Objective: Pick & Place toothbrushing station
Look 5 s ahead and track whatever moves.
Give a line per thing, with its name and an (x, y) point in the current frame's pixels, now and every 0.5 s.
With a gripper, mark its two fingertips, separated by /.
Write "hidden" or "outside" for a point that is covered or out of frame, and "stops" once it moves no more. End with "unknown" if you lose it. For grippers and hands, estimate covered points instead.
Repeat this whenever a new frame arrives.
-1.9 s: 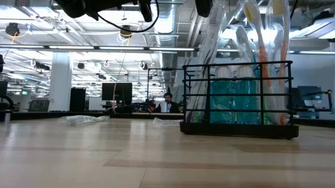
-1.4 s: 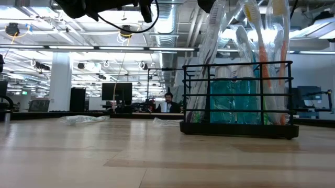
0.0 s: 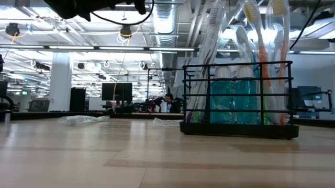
blue toothbrush in clear wrapper: (192, 3) (187, 5) (182, 7) (181, 8) (180, 8) (180, 9) (180, 9) (178, 9) (178, 11) (184, 23) (191, 38)
robot's right gripper: outside outside outside outside outside outside outside (189, 5)/(188, 8) (216, 7)/(215, 10) (229, 5)/(228, 8) (232, 11)/(231, 14)

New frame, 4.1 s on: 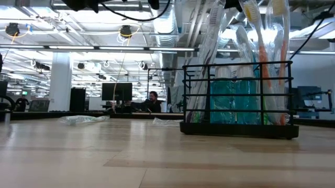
blue toothbrush in clear wrapper: (178, 11) (185, 26) (192, 41) (197, 54) (194, 58) (192, 63) stops
robot's left gripper: outside outside outside (212, 11)/(212, 11) (199, 18)/(199, 17) (202, 40)/(202, 40) (203, 46)/(202, 43) (203, 48)/(202, 41) (195, 35)/(194, 26) (168, 21)/(166, 12) (130, 73)/(133, 67)
robot's right gripper: (220, 6)/(219, 9) (230, 7)/(229, 10) (232, 11)/(230, 14) (234, 13)/(232, 16) (234, 14)/(233, 17) stops

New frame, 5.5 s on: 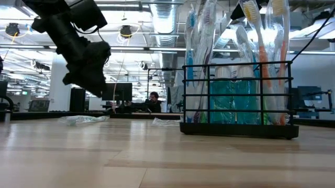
green toothbrush in clear wrapper: (84, 120) (84, 120) (84, 120) (84, 120) (84, 120) (84, 120) (87, 120) (90, 120) (92, 121) (108, 104) (127, 84)
robot's left gripper: (103, 96)/(108, 93) (92, 102)/(98, 100) (92, 100)/(88, 101) (108, 90)/(98, 96) (94, 105)/(83, 110) (87, 117)/(74, 122) (90, 119)/(78, 124) (93, 121)/(81, 126) (89, 126)/(86, 127) (100, 119)/(99, 119) (138, 63)/(138, 63)

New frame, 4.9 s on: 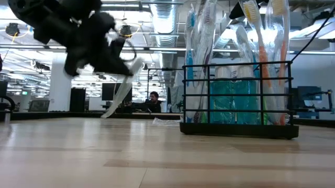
green toothbrush in clear wrapper: (125, 88) (137, 70) (150, 52) (162, 34) (183, 31) (186, 33) (193, 44) (194, 54) (196, 61) (196, 63) (196, 64)
robot's left gripper: (132, 79)/(131, 80) (147, 25)/(147, 25) (147, 4)/(147, 4) outside outside outside (190, 7)/(190, 7) (196, 21)/(196, 20) (197, 35)/(197, 35) (198, 43)/(198, 43) (198, 48)/(198, 47)

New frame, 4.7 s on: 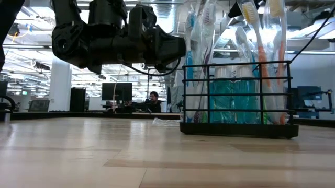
robot's left gripper: (198, 46)/(198, 46) (198, 48)/(198, 47) (197, 47)/(197, 46) (181, 40)/(181, 39) (186, 44)/(185, 41) (150, 28)/(147, 23) (112, 33)/(108, 28) (107, 22)/(103, 17) (108, 24)/(104, 18) (108, 24)/(104, 19) (97, 22)/(92, 16)
robot's right gripper: (231, 14)/(230, 17) (231, 14)/(230, 17) (234, 16)/(232, 18) (239, 1)/(237, 4) (250, 13)/(248, 15) (266, 30)/(263, 33) (275, 48)/(271, 51) (272, 44)/(269, 46) (273, 48)/(269, 50) stops

